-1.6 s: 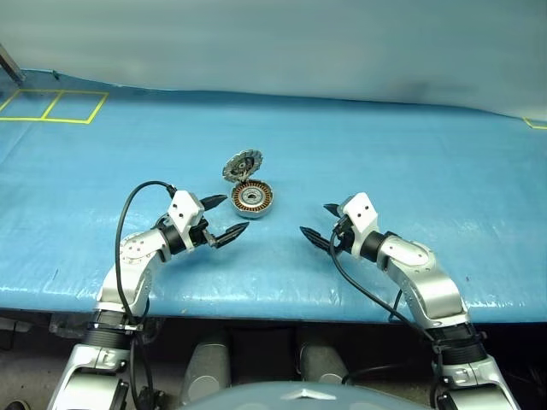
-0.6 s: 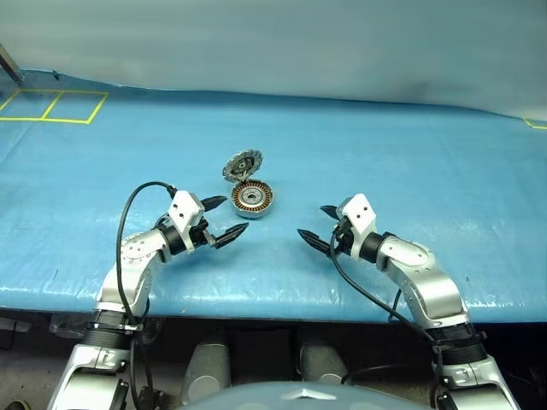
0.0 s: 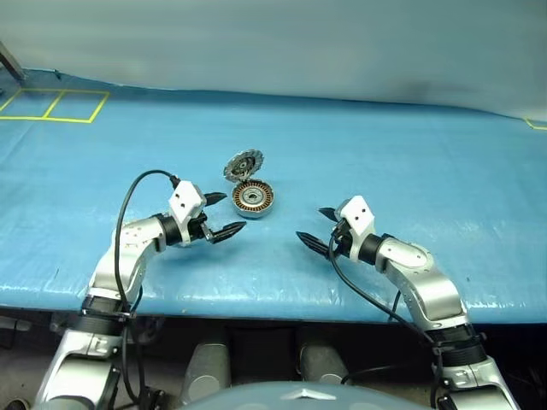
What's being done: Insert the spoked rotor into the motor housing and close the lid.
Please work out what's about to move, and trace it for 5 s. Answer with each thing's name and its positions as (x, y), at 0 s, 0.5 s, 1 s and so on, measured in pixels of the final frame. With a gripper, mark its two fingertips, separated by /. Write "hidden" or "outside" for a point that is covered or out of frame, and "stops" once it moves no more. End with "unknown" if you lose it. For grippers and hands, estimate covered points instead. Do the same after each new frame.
motor housing with copper coils: (252, 199) (252, 199) (252, 199) (252, 199) (252, 199) (252, 199) (251, 199) (251, 199) (252, 198) (258, 201) (261, 220)
round metal lid: (243, 166) (243, 166) (243, 166) (243, 166) (243, 166) (243, 166) (242, 166) (242, 166) (243, 166) (248, 167) (254, 182)
left gripper: (227, 195)/(246, 222) (236, 192)/(236, 222) (245, 189)/(226, 221) (256, 187)/(225, 221) (263, 185)/(232, 218) (262, 190)/(232, 222) (259, 191)/(236, 220) (256, 193)/(239, 218) (256, 192)/(241, 216) (257, 192)/(246, 216) (255, 207)/(244, 230)
right gripper: (318, 209)/(296, 231) (321, 208)/(301, 233) (325, 207)/(306, 235) (326, 208)/(308, 237) (328, 211)/(309, 240) (329, 209)/(309, 237) (328, 207)/(307, 235) (327, 204)/(305, 232) (331, 206)/(308, 232) (335, 207)/(310, 231) (336, 205)/(311, 228)

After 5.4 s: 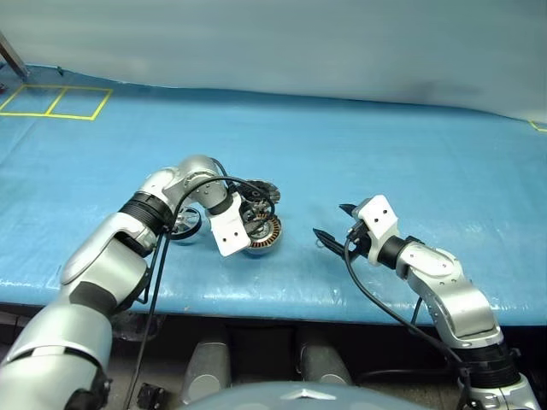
round metal lid: (256, 193) (262, 190) (276, 196) (273, 195) stops
small metal washer: (318, 243) (318, 243) (318, 243) (318, 243) (318, 243) (318, 243) (318, 243) (318, 243) (312, 239) (297, 231) (279, 225)
left gripper: (253, 219)/(242, 241) (256, 214)/(244, 237) (261, 216)/(250, 238) (256, 207)/(234, 243) (250, 212)/(243, 252) (256, 205)/(261, 242) (254, 210)/(261, 246) (253, 216)/(261, 251) (250, 220)/(260, 254) (247, 221)/(257, 254) (243, 221)/(255, 252)
right gripper: (338, 205)/(313, 228) (341, 207)/(315, 229) (341, 208)/(315, 230) (337, 209)/(311, 230) (329, 214)/(304, 235) (327, 220)/(303, 240) (326, 227)/(306, 242) (325, 233)/(309, 244) (317, 233)/(305, 242) (299, 225)/(291, 234) (280, 220)/(275, 229)

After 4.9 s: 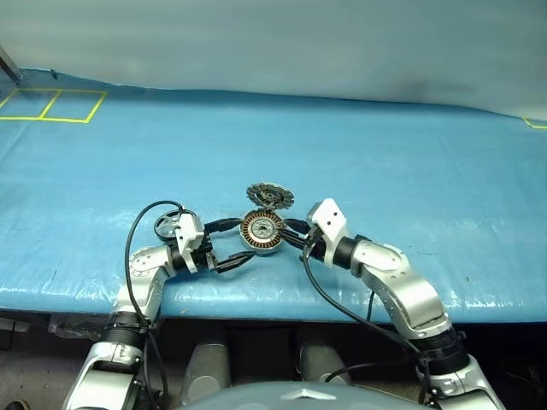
small metal washer: (282, 225) (267, 225) (263, 226) stops
right gripper: (283, 220)/(278, 230) (269, 220)/(263, 228) (265, 221)/(259, 228) (264, 222)/(258, 228) (264, 221)/(257, 228) (263, 223)/(257, 229) (262, 223)/(256, 230) (266, 215)/(253, 235) (262, 219)/(256, 227) stops

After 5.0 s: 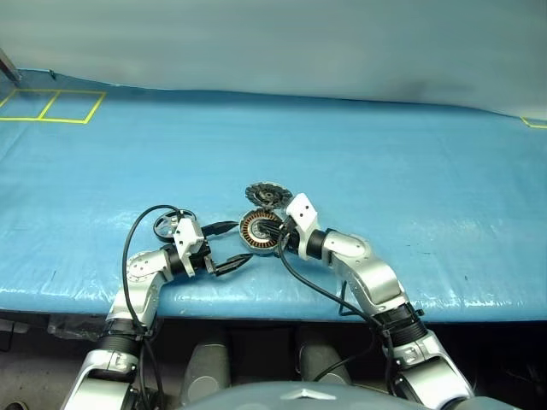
left gripper: (239, 223)/(253, 255) (239, 223)/(253, 254) (238, 223)/(252, 253) (219, 206)/(232, 236) (191, 191)/(203, 222) (168, 174)/(176, 209) (172, 180)/(173, 212) (177, 186)/(170, 216) (177, 198)/(170, 219) (171, 208)/(165, 226) (171, 217)/(166, 235)

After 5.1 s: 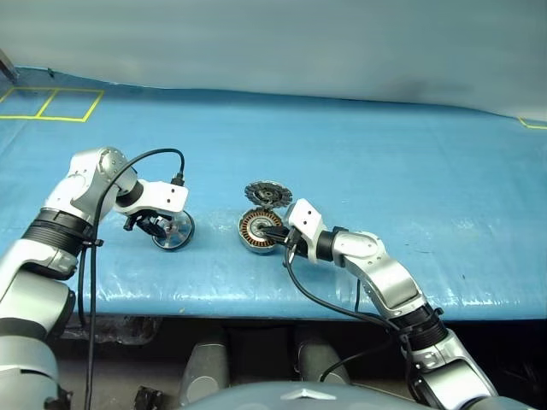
spoked rotor: (174, 229) (174, 226) (189, 223) (212, 219) (243, 218) (255, 219) (259, 217) (258, 218) (262, 219) (263, 214) (265, 214)
left gripper: (172, 219)/(167, 237) (172, 217)/(168, 233) (184, 214)/(185, 232) (206, 211)/(208, 229) (238, 210)/(237, 228) (250, 211)/(249, 227) (254, 208)/(252, 224) (255, 208)/(251, 225) (257, 209)/(255, 225) (260, 205)/(256, 221) (262, 204)/(258, 220)
right gripper: (262, 227)/(260, 231) (262, 226)/(260, 230) (280, 215)/(279, 219) (286, 224)/(285, 226) (281, 231)/(279, 235) (287, 244)/(285, 247) (289, 247)/(288, 250) stops

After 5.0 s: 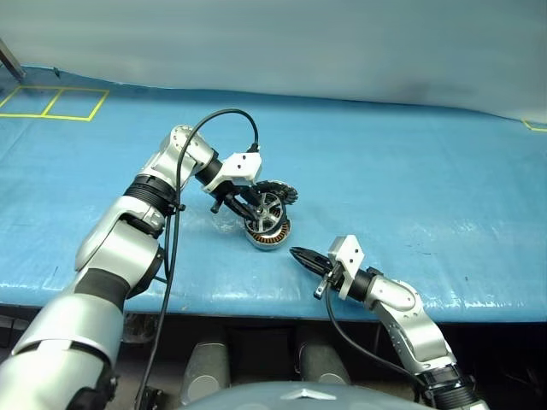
round metal lid: (274, 192) (274, 192) (274, 192) (274, 192) (274, 192) (274, 192) (273, 191) (271, 191) (269, 192) (266, 202) (262, 224)
spoked rotor: (265, 214) (262, 218) (265, 215) (267, 216) (268, 224) (268, 224) (266, 224) (265, 224) (263, 224) (262, 225) hidden
left gripper: (262, 204)/(258, 220) (259, 208)/(256, 225) (262, 206)/(258, 222) (265, 205)/(259, 223) (267, 206)/(258, 228) (264, 206)/(256, 227) (251, 216)/(244, 239) (250, 214)/(248, 237) (241, 216)/(244, 236) (231, 216)/(236, 235) (231, 217)/(236, 236)
right gripper: (291, 247)/(290, 250) (291, 248)/(291, 250) (291, 248)/(290, 250) (291, 247)/(290, 250) (291, 247)/(290, 250) (293, 240)/(292, 244) (302, 210)/(300, 213) (297, 186)/(295, 188) (280, 168)/(277, 171) (263, 183)/(261, 186) (256, 216)/(254, 220)

